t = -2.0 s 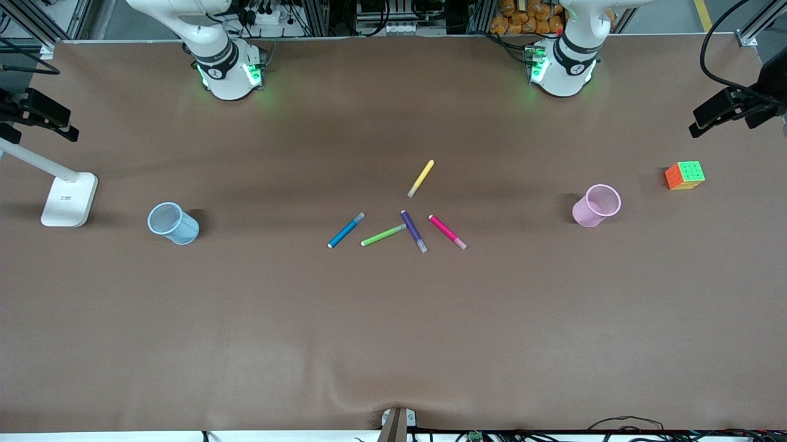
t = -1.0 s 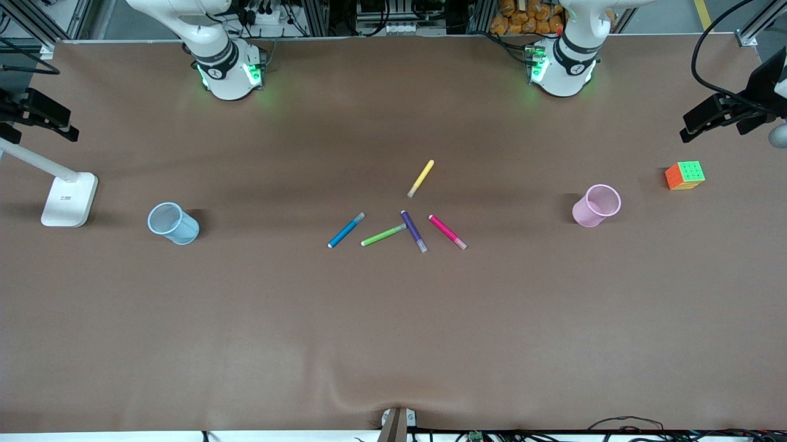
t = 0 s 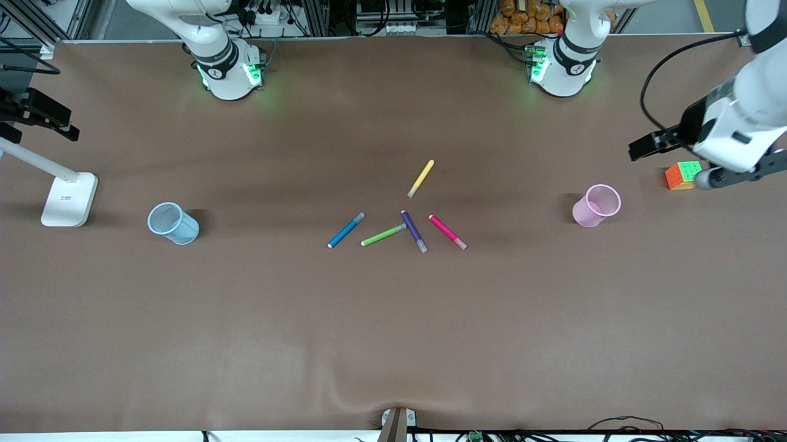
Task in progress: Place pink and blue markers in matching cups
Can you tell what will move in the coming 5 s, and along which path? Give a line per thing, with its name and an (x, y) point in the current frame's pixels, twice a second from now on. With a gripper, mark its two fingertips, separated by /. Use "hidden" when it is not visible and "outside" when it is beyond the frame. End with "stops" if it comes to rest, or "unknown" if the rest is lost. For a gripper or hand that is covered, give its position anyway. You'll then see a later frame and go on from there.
pink marker: (448, 232) (448, 232) (448, 232) (448, 232) (448, 232) (448, 232) (448, 232) (451, 233) (489, 234) (547, 227) (590, 215)
robot's left gripper: (633, 159)/(679, 146) (561, 189)/(600, 174) (503, 207)/(536, 189) (482, 231)/(509, 210) (463, 252)/(485, 228) (454, 251)/(472, 231) (452, 247)/(464, 233) (457, 244)/(460, 240) (507, 247)/(512, 243) (561, 242)/(567, 238) (621, 228)/(627, 224)
robot's right gripper: (23, 139)/(76, 137) (23, 139)/(77, 137) (23, 140)/(76, 138) (40, 167)/(89, 166) (55, 185)/(100, 186) (77, 182)/(120, 185) (147, 174)/(185, 189) (188, 180)/(220, 202) (275, 188)/(302, 212) (323, 194)/(348, 217) (340, 199)/(362, 219)

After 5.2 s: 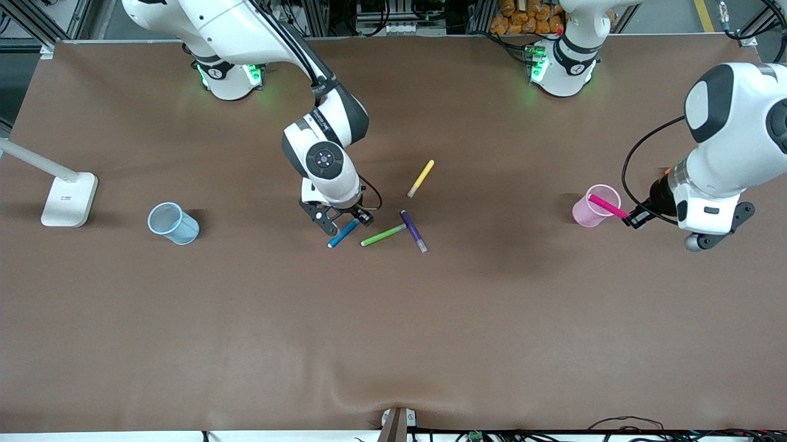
blue marker: (346, 231) (346, 231) (345, 231) hidden hidden (165, 211) (161, 209) (162, 209) (171, 216) (175, 222) (175, 222)
robot's left gripper: (629, 223)/(634, 219) (636, 225)/(641, 221) (635, 221)/(640, 218) (634, 216)/(639, 213) (627, 211)/(632, 208) (619, 209)/(624, 206) (609, 213)/(627, 204) (627, 222)/(658, 206) (652, 208)/(691, 191) (664, 186)/(709, 171) (675, 161)/(724, 148)
robot's right gripper: (346, 203)/(364, 221) (355, 208)/(368, 220) (359, 213)/(364, 217) (350, 214)/(353, 218) (298, 206)/(302, 210) (206, 190)/(211, 194) (157, 178)/(162, 181) (166, 183)/(170, 186) (166, 185)/(175, 191) (138, 185)/(164, 202) (112, 191)/(144, 205)

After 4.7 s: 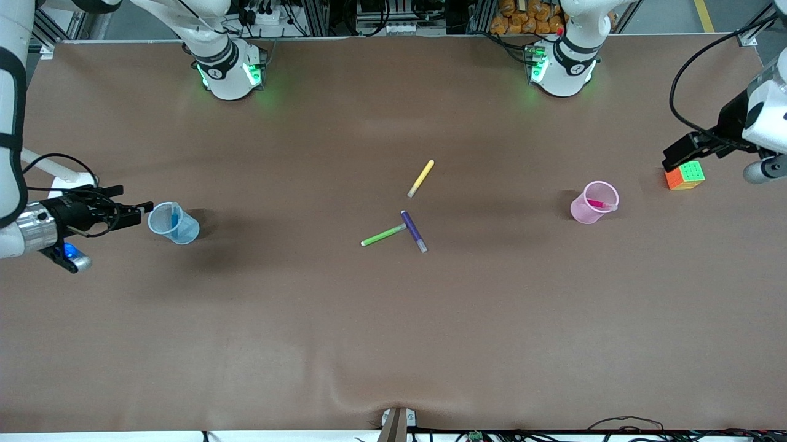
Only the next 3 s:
robot's left gripper: (669, 170)/(717, 157) (676, 156)/(725, 143) (673, 148)/(722, 135) (677, 138)/(727, 124) (678, 138)/(728, 124) (688, 136)/(738, 124) (677, 133)/(728, 123)
robot's right gripper: (124, 189)/(152, 204) (89, 186)/(124, 199) (67, 153)/(108, 161) (49, 138)/(98, 145) (50, 144)/(101, 142) (39, 135)/(93, 130) (13, 135)/(67, 133)

